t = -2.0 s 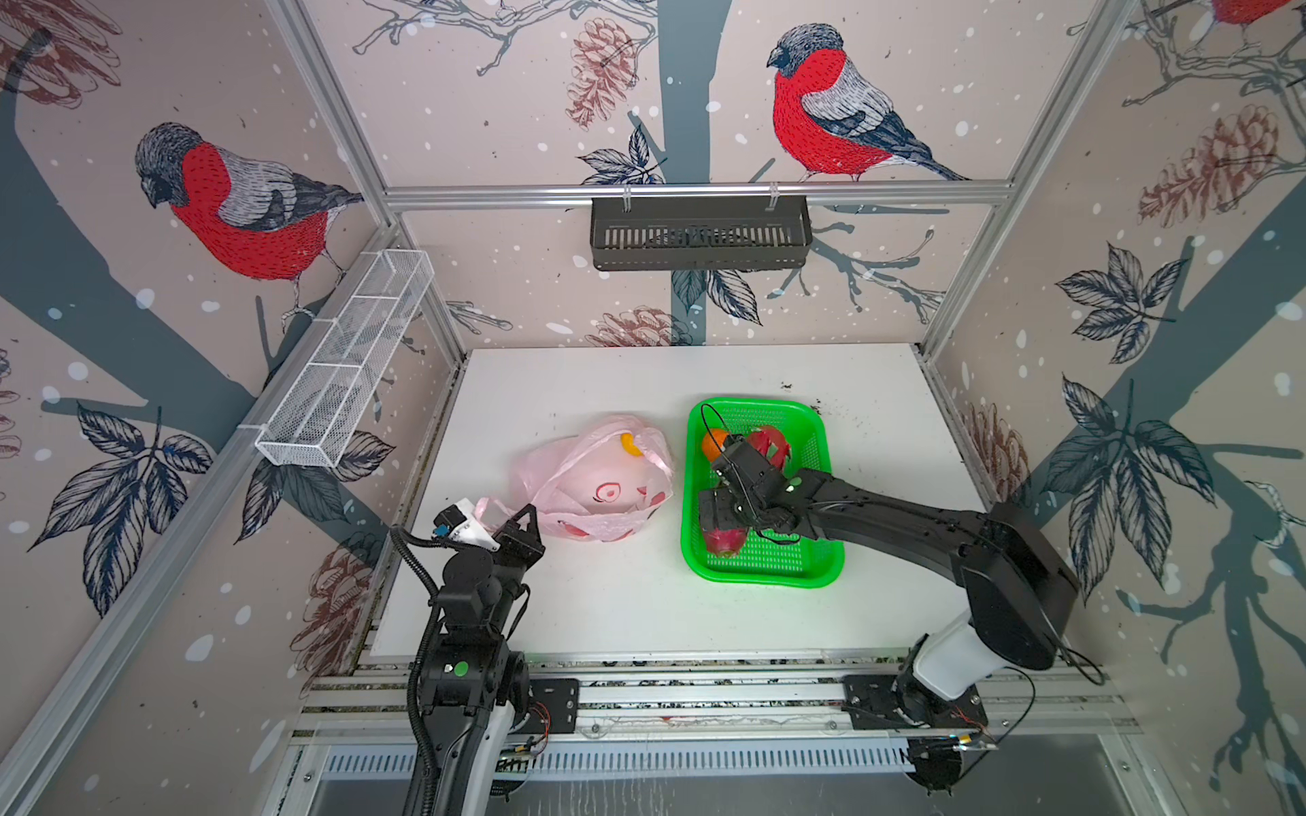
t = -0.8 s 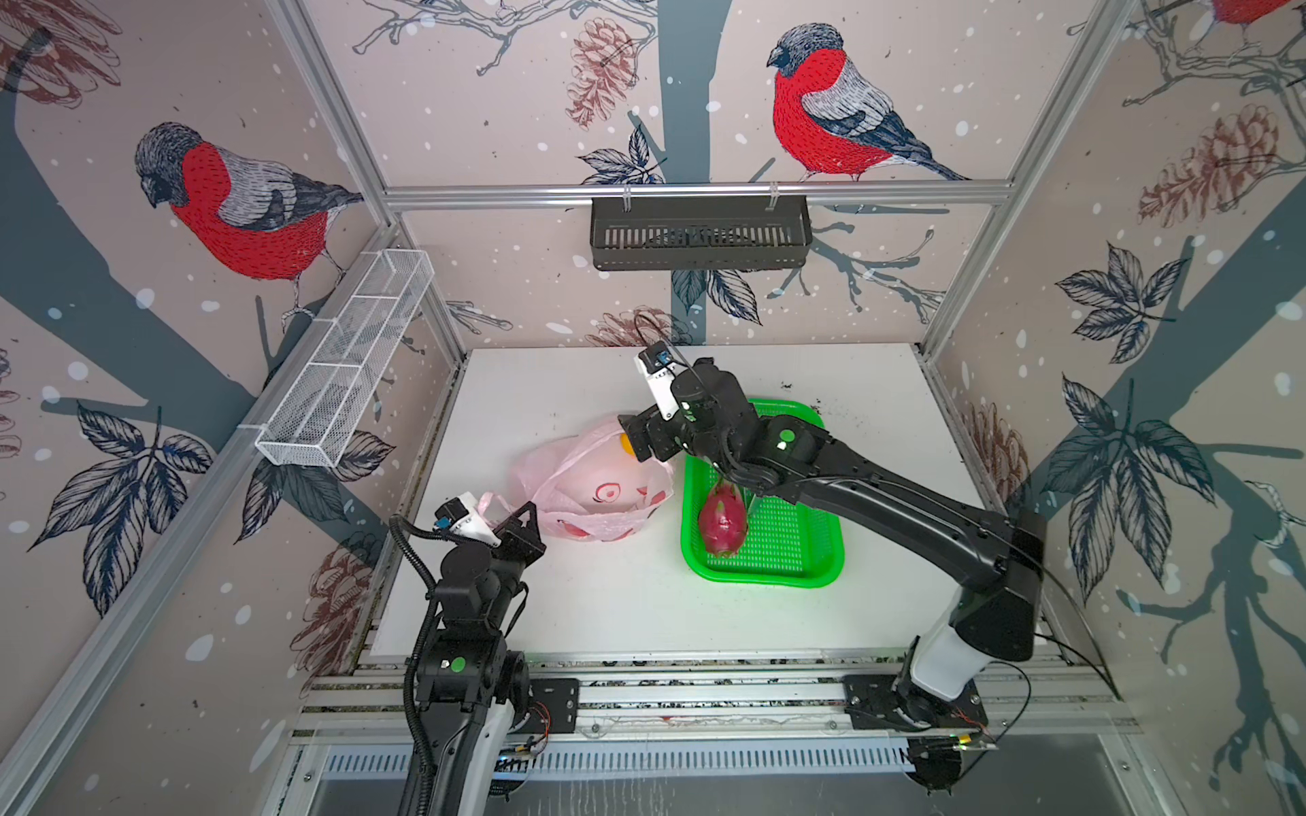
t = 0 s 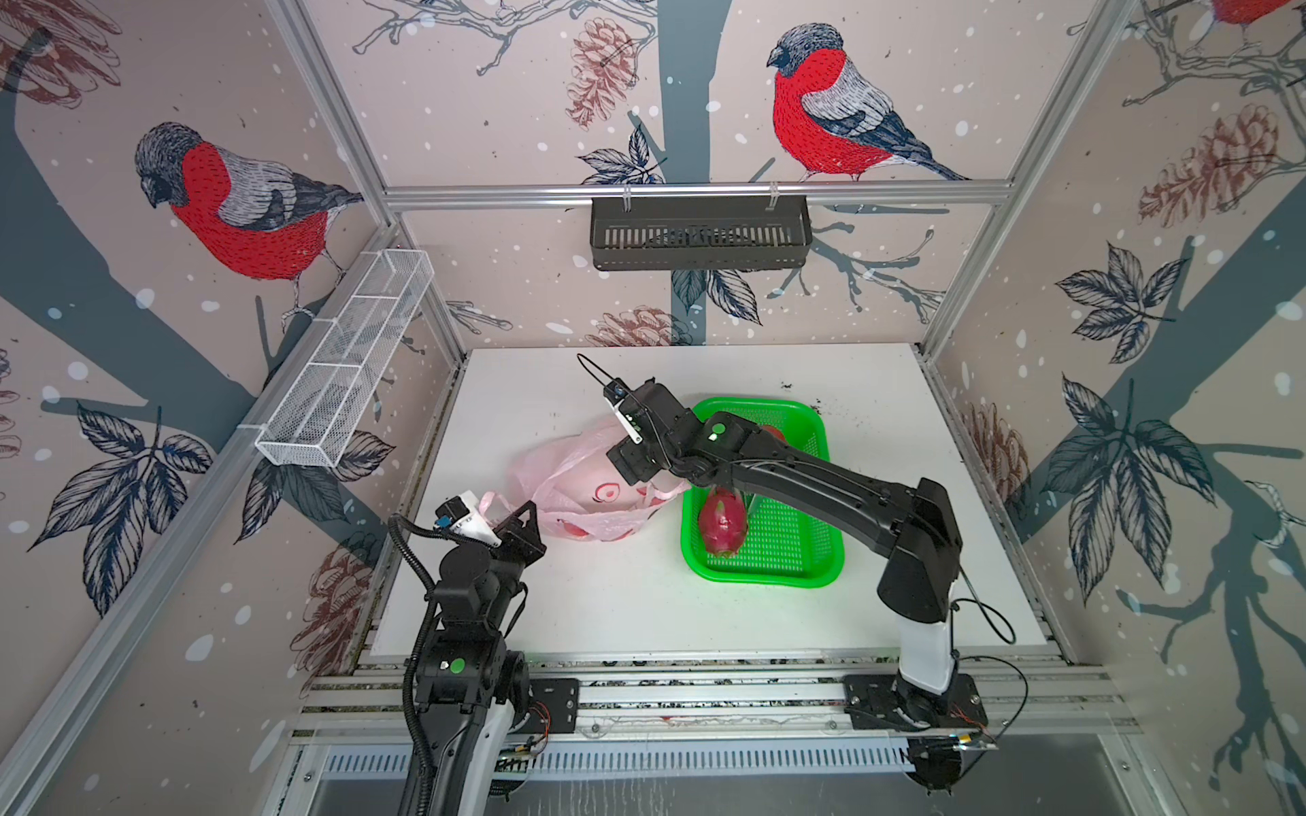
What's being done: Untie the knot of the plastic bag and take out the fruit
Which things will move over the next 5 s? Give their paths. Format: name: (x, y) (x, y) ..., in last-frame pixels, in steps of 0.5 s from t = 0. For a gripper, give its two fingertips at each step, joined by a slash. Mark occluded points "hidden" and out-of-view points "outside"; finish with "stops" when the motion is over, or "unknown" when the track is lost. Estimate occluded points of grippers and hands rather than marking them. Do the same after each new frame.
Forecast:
yellow citrus fruit: hidden hidden hidden (618, 494) (584, 492) (582, 490) (579, 490) hidden hidden hidden hidden
left gripper: (529, 502)/(535, 506) (530, 502)/(537, 506) (535, 506)/(541, 510) (539, 510)/(545, 514) (537, 516)/(543, 520) (537, 516)/(543, 520) (533, 506)/(539, 510) (540, 498)/(546, 502) (547, 490)/(553, 494) (555, 488)/(561, 492) (565, 495)/(571, 499)
right gripper: (622, 481)/(608, 453) (626, 481)/(612, 459) (621, 477)/(610, 457) (616, 473)/(608, 455) (624, 479)/(614, 461) (637, 504)/(624, 479) (606, 539)/(592, 504) (593, 532)/(582, 498) (579, 526)/(573, 493) (571, 520)/(567, 488) (571, 517)/(567, 486)

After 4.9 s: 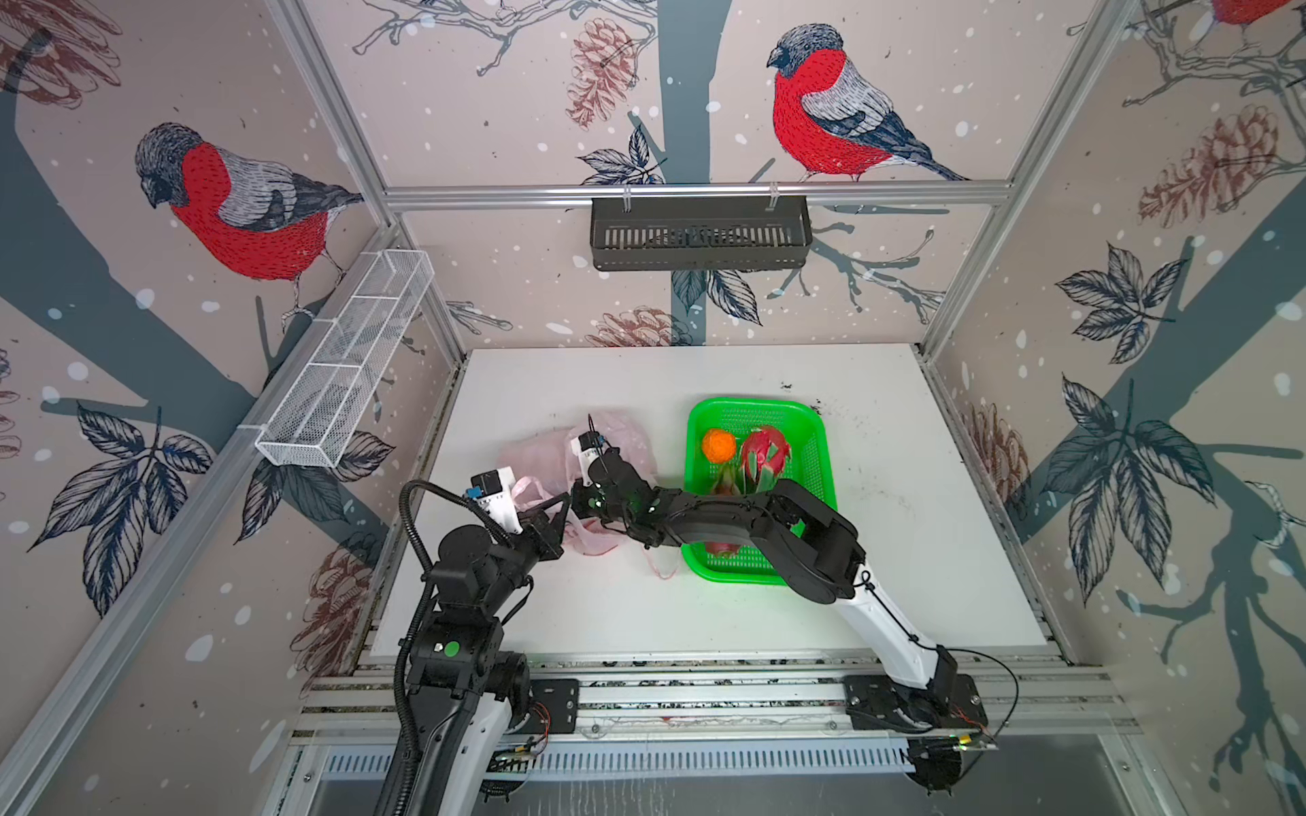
pink plastic bag: (579, 481) (577, 486) (575, 491) (574, 504) (572, 516) (575, 516) (575, 506) (573, 498) (573, 488) (573, 479) (578, 469)
yellow citrus fruit: hidden hidden hidden hidden hidden hidden hidden hidden (582, 487) (603, 482) (646, 467)
right gripper: (571, 516)/(567, 486) (568, 518)/(564, 488) (565, 518)/(562, 486) (564, 514)/(566, 482) (559, 508)/(567, 477) (559, 506)/(565, 477) (573, 514)/(567, 489) (574, 511)/(562, 487) (576, 505)/(561, 481) (599, 501)/(584, 475) (640, 487)/(626, 460)

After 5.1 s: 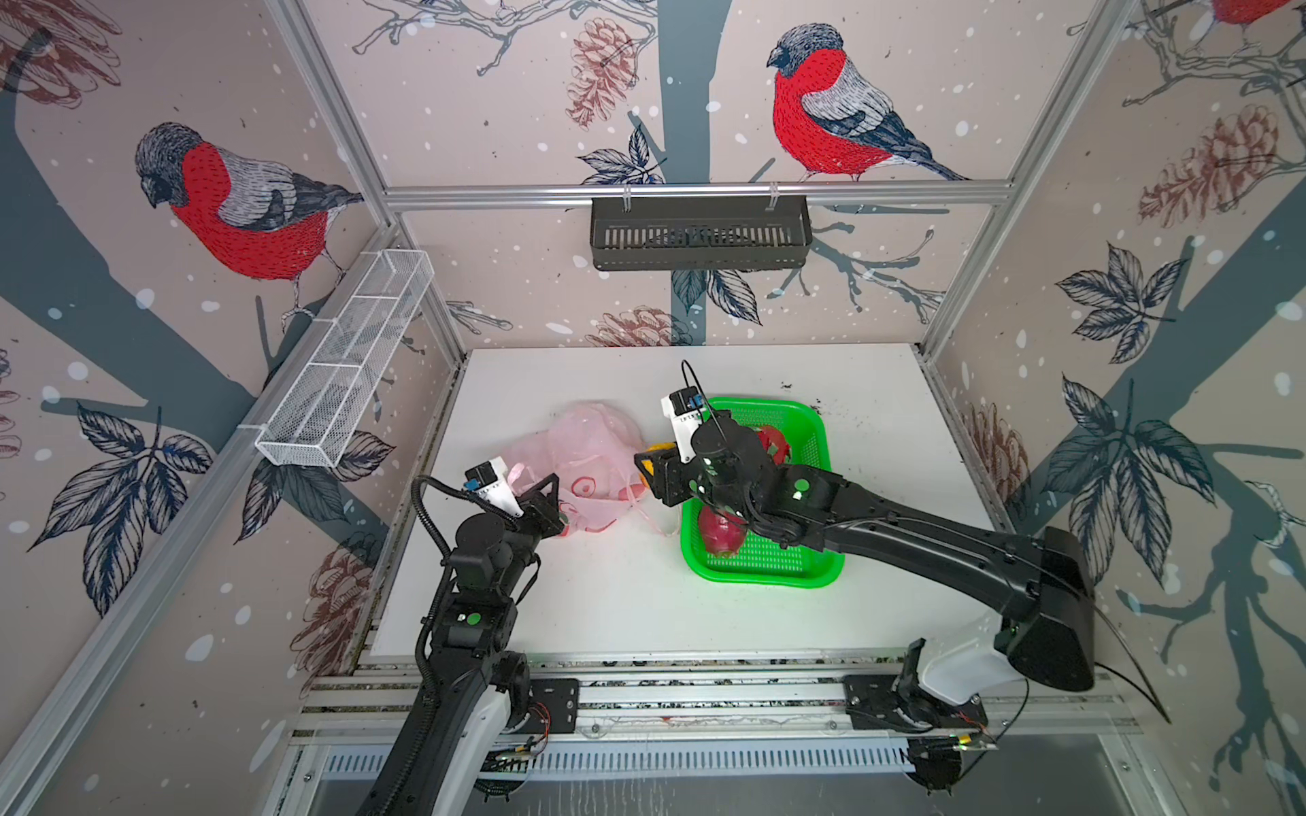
yellow citrus fruit: (655, 463) hidden hidden hidden (788, 534) (785, 537) (784, 538) (785, 543) (789, 549) stops
left gripper: (553, 475)/(559, 479) (559, 471)/(566, 475) (566, 466)/(572, 470) (569, 462)/(575, 466) (571, 459)/(578, 463) (574, 460)/(580, 464) (575, 460)/(581, 464) (571, 463)/(578, 468) (567, 471)/(573, 481) (547, 474)/(554, 487) (522, 467)/(534, 478)
right gripper: (649, 483)/(635, 457) (703, 502)/(696, 475) (757, 521)/(757, 492) (768, 532)/(777, 506) (769, 541)/(788, 518) (765, 543)/(785, 519) (760, 542)/(783, 517) (762, 536)/(780, 508) (770, 524)/(777, 492) (778, 512)/(777, 477) (799, 504)/(801, 468)

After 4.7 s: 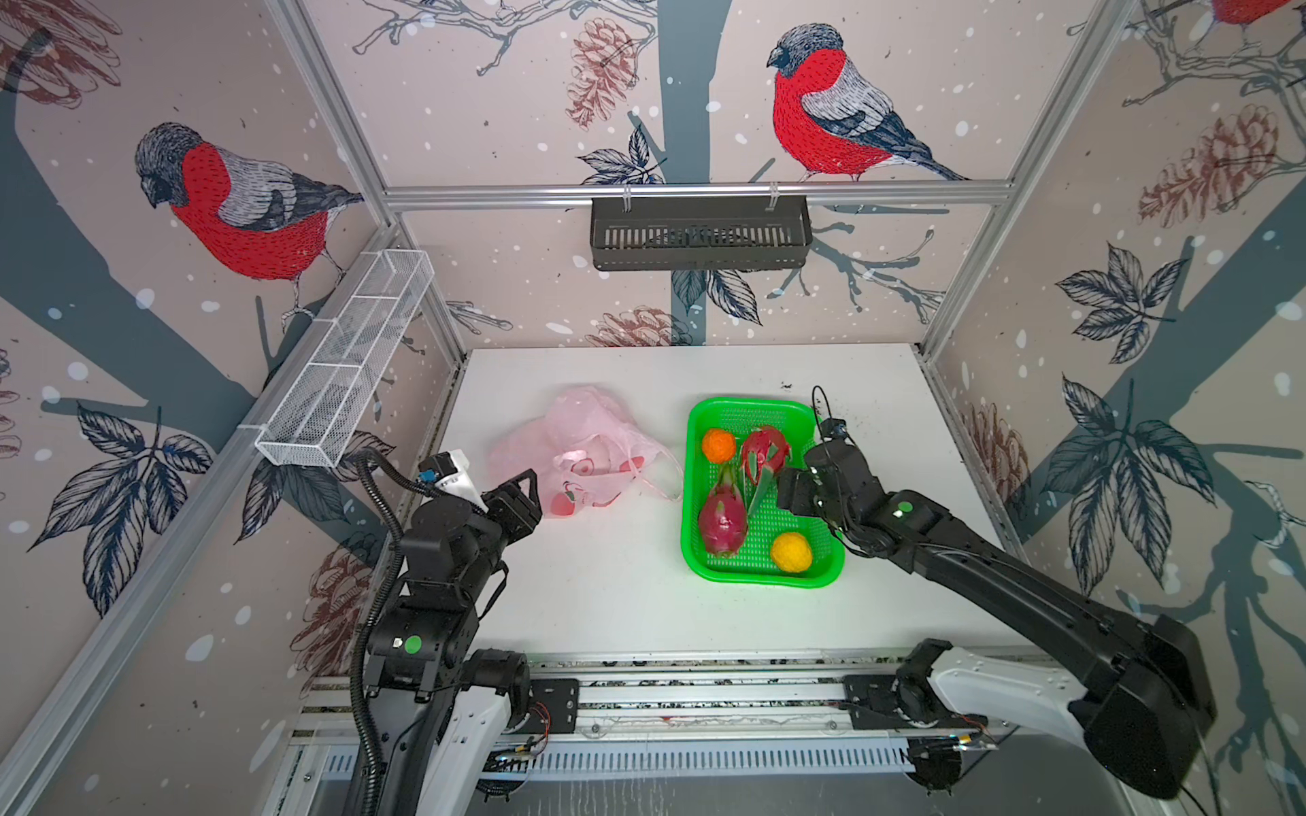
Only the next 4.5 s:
left gripper: (529, 469)/(537, 483) (518, 466)/(532, 475) (508, 462)/(526, 466) (498, 460)/(522, 459) (494, 466)/(524, 461) (505, 464)/(540, 460) (510, 453)/(547, 449) stops
right gripper: (782, 508)/(780, 471) (810, 501)/(815, 466) (838, 495)/(851, 461) (861, 490)/(879, 457) (858, 491)/(877, 456) stops

